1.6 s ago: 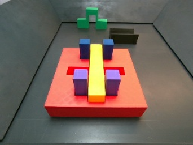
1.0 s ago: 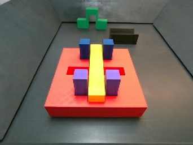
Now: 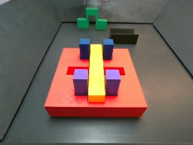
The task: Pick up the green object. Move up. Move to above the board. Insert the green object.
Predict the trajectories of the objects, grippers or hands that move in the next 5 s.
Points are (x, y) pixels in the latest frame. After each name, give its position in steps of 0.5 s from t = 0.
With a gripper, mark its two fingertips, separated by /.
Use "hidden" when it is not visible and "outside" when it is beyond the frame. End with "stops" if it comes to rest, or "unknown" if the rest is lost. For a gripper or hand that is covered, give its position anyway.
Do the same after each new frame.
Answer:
gripper: (101, 6)/(85, 4) (100, 10)/(84, 8) (99, 15)/(84, 13) (97, 18)/(83, 16) (97, 16)/(82, 14) (97, 15)/(82, 14) (93, 14)/(86, 14) (94, 14)/(87, 13) (95, 13)/(87, 12) (94, 6)/(87, 5) outside

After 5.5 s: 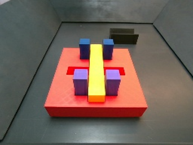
green arch-shaped block: hidden hidden hidden hidden (100, 7) (100, 22) (98, 33) (99, 36) (98, 46) (97, 47) (95, 43)
gripper: outside outside outside outside outside (107, 14)/(88, 16) (106, 23)/(88, 26) (105, 25)/(87, 29) (105, 42)/(88, 44) (105, 43)/(89, 45) (101, 36)/(83, 38)

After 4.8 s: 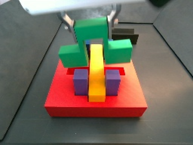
green arch-shaped block: (94, 43) (95, 42) (95, 42) (94, 45) (93, 47) (95, 49) (97, 52) (97, 55) (97, 57) (97, 58) (95, 59)
gripper: (101, 37)/(84, 39) (102, 35)/(85, 37) (101, 36)/(85, 37) (99, 38)/(83, 40) (99, 42)/(83, 43) (102, 43)/(86, 44) (104, 45)/(89, 46) (104, 51)/(89, 52) (104, 50)/(90, 51) (104, 53)/(90, 54) (103, 53)/(89, 54)

